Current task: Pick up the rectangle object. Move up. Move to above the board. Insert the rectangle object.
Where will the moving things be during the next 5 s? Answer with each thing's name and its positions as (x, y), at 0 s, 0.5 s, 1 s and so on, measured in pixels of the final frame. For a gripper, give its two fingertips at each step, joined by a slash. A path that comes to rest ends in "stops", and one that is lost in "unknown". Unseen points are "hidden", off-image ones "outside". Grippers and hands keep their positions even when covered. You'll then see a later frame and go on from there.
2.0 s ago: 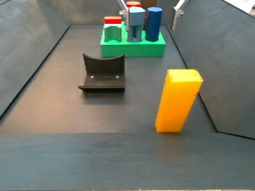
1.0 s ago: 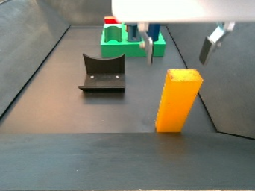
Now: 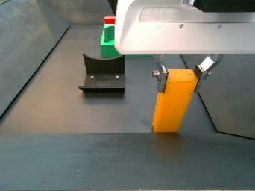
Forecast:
yellow rectangular block: (175, 100) (176, 99) (178, 86) (178, 70) (174, 50) (169, 30) (160, 15) (152, 10) (147, 4) hidden hidden
gripper: (167, 89)/(187, 89) (168, 89)/(189, 88) (170, 77)/(191, 77) (170, 52)/(195, 53) outside/(203, 3) outside outside outside outside outside outside

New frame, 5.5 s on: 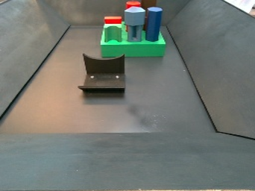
yellow rectangular block: hidden (119, 2) (114, 4) (113, 7) (116, 9) (114, 9) (114, 9) (111, 10) stops

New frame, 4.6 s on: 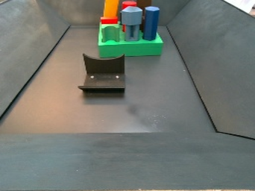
yellow rectangular block: (111, 10) (109, 10) (108, 10) (108, 11) (112, 10) (116, 10) (117, 10) (114, 9) (118, 9) (125, 9) (127, 9)
green board with pegs: (129, 41) (129, 41) (129, 41) (130, 41) (131, 41) (132, 40) (133, 40) (133, 39) (134, 40) (139, 40) (141, 39)

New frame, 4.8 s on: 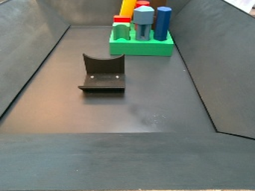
yellow rectangular block: (127, 9) (126, 9) (124, 9) (123, 9) (122, 8) (121, 8) (119, 8) (117, 8) (115, 9) (113, 9) (116, 9)
green board with pegs: (141, 39) (141, 39) (140, 38) (139, 38) (138, 37) (137, 37) (135, 37) (133, 38) (131, 38) (129, 38) (132, 39)

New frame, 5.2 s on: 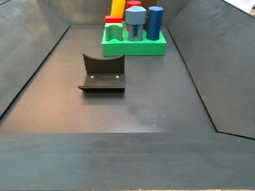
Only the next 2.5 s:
yellow rectangular block: (118, 10) (122, 10) (126, 10) (128, 11) (125, 10) (125, 11)
green board with pegs: (133, 40) (138, 42) (142, 43) (144, 44) (141, 42) (143, 42)

